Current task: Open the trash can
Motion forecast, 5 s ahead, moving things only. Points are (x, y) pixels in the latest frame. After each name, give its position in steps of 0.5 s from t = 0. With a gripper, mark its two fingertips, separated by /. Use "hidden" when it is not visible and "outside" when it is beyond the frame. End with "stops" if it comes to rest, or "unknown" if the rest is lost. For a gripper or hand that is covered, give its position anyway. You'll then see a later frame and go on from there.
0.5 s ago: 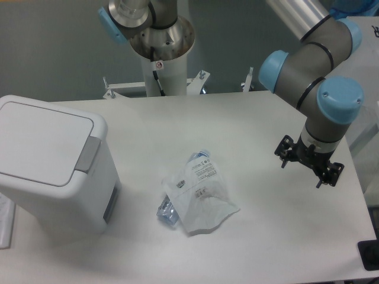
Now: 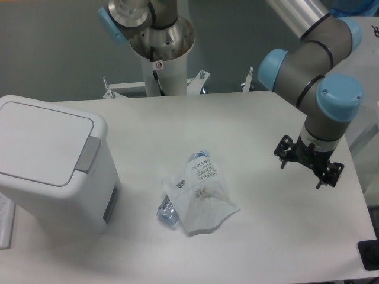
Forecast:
white trash can lid: (41, 143) (41, 143) (41, 143) (41, 143) (41, 143) (41, 143) (36, 138) (3, 110) (2, 117) stops
gripper: (321, 184)/(288, 166) (296, 189)/(261, 175) (243, 197)/(204, 187) (175, 182)/(132, 169) (141, 169)/(98, 154) (133, 176)/(91, 161) (133, 176)/(92, 161) (133, 176)/(91, 161) (168, 174)/(123, 162) (247, 184)/(204, 175) (296, 188)/(256, 177)

